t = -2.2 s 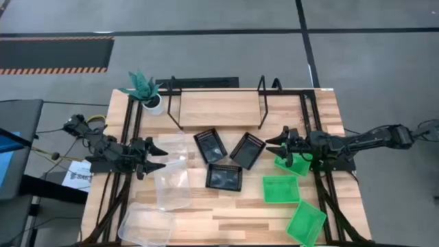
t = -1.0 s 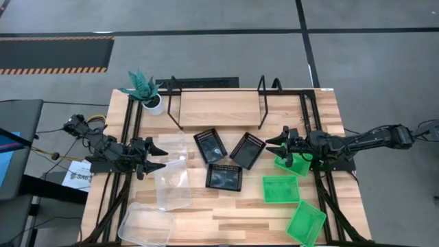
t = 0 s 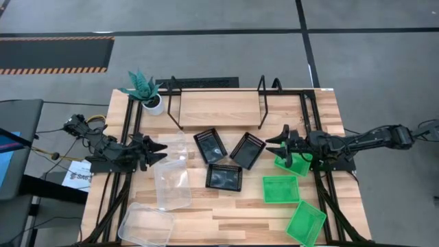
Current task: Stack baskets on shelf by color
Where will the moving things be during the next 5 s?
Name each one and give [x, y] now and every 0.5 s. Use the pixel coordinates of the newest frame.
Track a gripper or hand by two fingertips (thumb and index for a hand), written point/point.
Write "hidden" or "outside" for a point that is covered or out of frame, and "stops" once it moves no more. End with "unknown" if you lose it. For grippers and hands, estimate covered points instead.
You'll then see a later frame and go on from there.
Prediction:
clear plastic basket: [165, 150] [165, 150] [165, 150] [165, 150] [165, 150] [165, 150] [165, 150] [165, 150] [166, 153] [168, 156] [170, 157]
clear plastic basket: [172, 185] [172, 185] [172, 185] [172, 185] [172, 185] [172, 185] [172, 185] [172, 185] [178, 193] [184, 200] [187, 205]
robot's left gripper: [167, 147]/[167, 154] [161, 132]/[157, 133] [149, 118]/[141, 119] [159, 130]/[159, 134] [153, 145]/[160, 148] [151, 148]/[160, 150] [151, 148]/[160, 150] stops
robot's right gripper: [265, 148]/[265, 140] [265, 145]/[265, 137] [265, 141]/[265, 138] [263, 129]/[263, 124] [228, 122]/[232, 116] [198, 135]/[202, 130] [185, 145]/[189, 140] [184, 146]/[190, 139] [182, 152]/[189, 146] [187, 151]/[189, 149] [182, 145]/[182, 145]

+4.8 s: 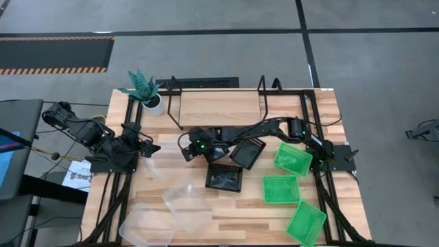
clear plastic basket: [169, 158] [173, 157] [189, 141] [225, 102] [238, 100] [242, 101] [245, 103] stops
robot's left gripper: [152, 146]/[160, 147] [152, 136]/[160, 138] [146, 117]/[151, 118] [143, 110]/[149, 111] [143, 109]/[149, 111] [142, 109]/[148, 111] [142, 110]/[149, 112] [143, 111]/[149, 113] [144, 122]/[151, 126] [145, 129]/[151, 134] [150, 135]/[156, 142]
robot's right gripper: [186, 150]/[186, 150] [185, 140]/[185, 140] [203, 123]/[203, 123] [236, 79]/[236, 79] [241, 83]/[241, 83] [243, 83]/[243, 83] [244, 84]/[244, 81] [240, 82]/[241, 77] [224, 130]/[223, 123] [220, 189]/[219, 181] [211, 234]/[210, 227]

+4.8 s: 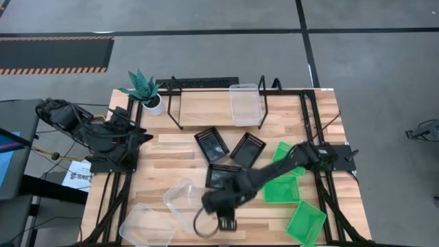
clear plastic basket: [188, 205] [188, 205] [188, 205] [188, 205] [195, 201] [202, 197] [218, 201] [224, 208] [226, 211] stops
black plastic basket: [224, 177] [224, 177] [224, 177] [224, 177] [228, 176] [237, 174] [241, 174] stops
robot's left gripper: [147, 131]/[154, 137] [151, 136]/[157, 144] stops
robot's right gripper: [220, 219]/[220, 211] [204, 232]/[202, 225] [202, 225]/[200, 218] [205, 231]/[200, 222] [208, 223]/[207, 217] [216, 221]/[216, 220] [241, 221]/[241, 220] [251, 223]/[249, 222] [253, 221]/[249, 218] [248, 222]/[250, 210] [245, 225]/[257, 223]

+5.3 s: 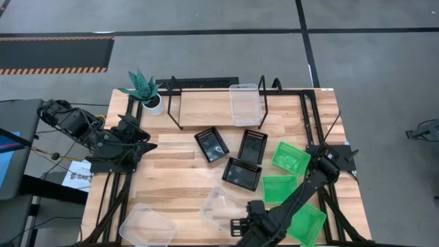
clear plastic basket: [227, 211] [227, 211] [225, 211] [225, 211] [224, 211] [220, 210] [212, 212] [209, 199] [208, 177] [225, 140] [243, 107]
robot's left gripper: [150, 137]/[157, 145] [150, 139]/[156, 147] [150, 138]/[156, 147] [150, 138]/[156, 147] [150, 138]/[156, 147] [151, 137]/[156, 147] [151, 137]/[157, 146] [151, 136]/[156, 146] [151, 136]/[156, 147] [151, 134]/[157, 144] [151, 126]/[158, 134]
robot's right gripper: [244, 225]/[255, 224] [238, 223]/[250, 223] [240, 225]/[252, 225] [239, 222]/[250, 222] [241, 220]/[251, 221] [241, 216]/[241, 216] [234, 210]/[234, 210] [237, 194]/[237, 194] [235, 162]/[235, 162] [245, 123]/[245, 123] [268, 75]/[268, 74]

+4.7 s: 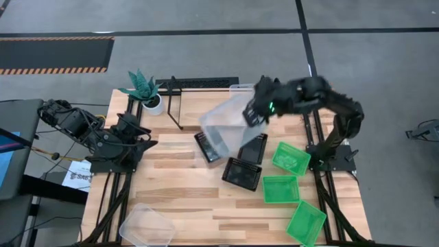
clear plastic basket: [233, 124] [249, 96] [251, 89] [249, 94] [249, 95] [248, 95] [248, 96] [248, 96] [248, 96] [247, 93] [244, 92]
human hand: outside outside [286, 233]/[281, 219] [283, 230]/[278, 216] [280, 227]/[273, 212] [277, 223]/[270, 209] [275, 221]/[267, 205] [273, 221]/[264, 206] [270, 223]/[261, 208] [268, 226]/[259, 211] [268, 226]/[260, 211]
robot's left gripper: [151, 132]/[157, 142] [150, 122]/[158, 129] [149, 116]/[157, 122] [144, 107]/[154, 112] [138, 99]/[148, 102] stops
robot's right gripper: [252, 103]/[253, 103] [268, 66]/[268, 66] [248, 68]/[248, 68] [243, 77]/[243, 76] [242, 77]/[242, 77] [245, 77]/[244, 76] [245, 78]/[243, 74] [244, 77]/[242, 74] [241, 75]/[241, 75] [236, 73]/[236, 73] [239, 72]/[239, 72]

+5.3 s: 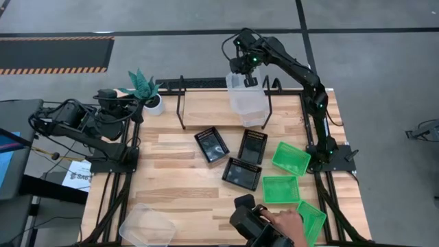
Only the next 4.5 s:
clear plastic basket: [246, 91] [230, 80] [241, 84] [252, 89] [252, 97] [250, 97] [246, 93] [247, 87] [251, 88] [252, 90]
human hand: [269, 226]/[261, 211] [264, 219]/[254, 202] [274, 224]/[267, 208] [284, 229]/[280, 213] [279, 233]/[272, 218] [274, 231]/[266, 215] [273, 228]/[264, 213] [275, 227]/[268, 211] [280, 230]/[273, 213] [279, 232]/[272, 215]
robot's left gripper: [135, 95]/[146, 98] [135, 95]/[146, 98] [134, 95]/[145, 98] [133, 94]/[144, 96] [133, 94]/[144, 95] [133, 93]/[144, 95] [133, 93]/[144, 95] [132, 92]/[143, 93] [128, 88]/[139, 88] [128, 88]/[139, 88]
robot's right gripper: [237, 71]/[237, 70] [227, 57]/[227, 57] [233, 51]/[233, 51] [248, 68]/[248, 67] [245, 78]/[245, 78] [241, 75]/[241, 75] [240, 73]/[240, 73] [241, 63]/[241, 63] [247, 62]/[247, 62] [245, 67]/[245, 67]

